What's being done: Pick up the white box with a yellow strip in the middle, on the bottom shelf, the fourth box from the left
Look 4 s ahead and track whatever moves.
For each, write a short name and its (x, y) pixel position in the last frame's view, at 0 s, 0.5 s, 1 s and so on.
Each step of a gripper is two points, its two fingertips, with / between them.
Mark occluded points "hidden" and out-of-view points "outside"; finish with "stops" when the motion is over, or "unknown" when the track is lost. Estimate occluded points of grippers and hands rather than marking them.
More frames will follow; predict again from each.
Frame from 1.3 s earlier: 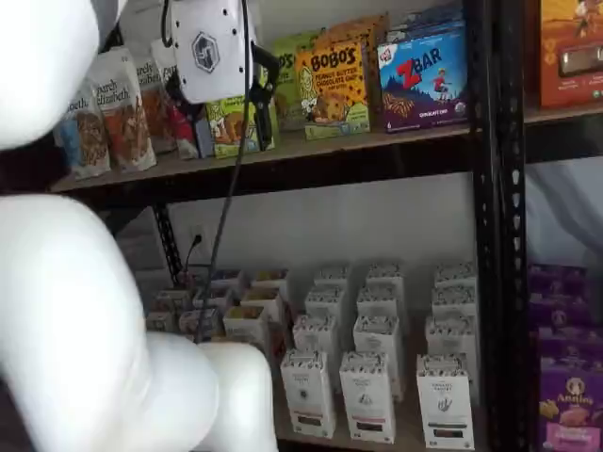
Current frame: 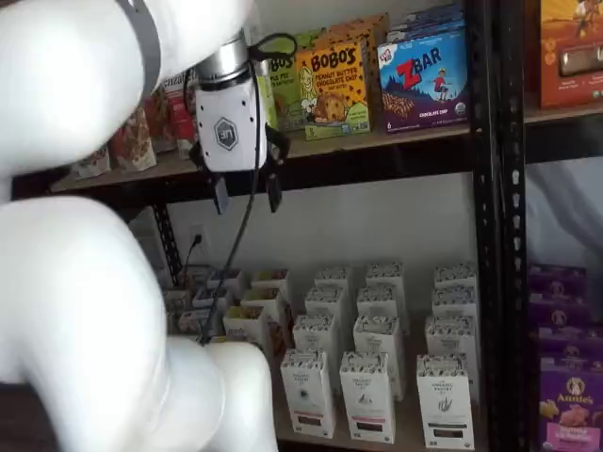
gripper: (226, 203)/(274, 201) (238, 235)/(283, 235) (238, 263)/(279, 263) (240, 275)/(279, 275) (244, 301)/(280, 302) (250, 322)/(284, 323) (256, 335)/(289, 336) (258, 343)/(290, 345) (269, 341)/(300, 342)

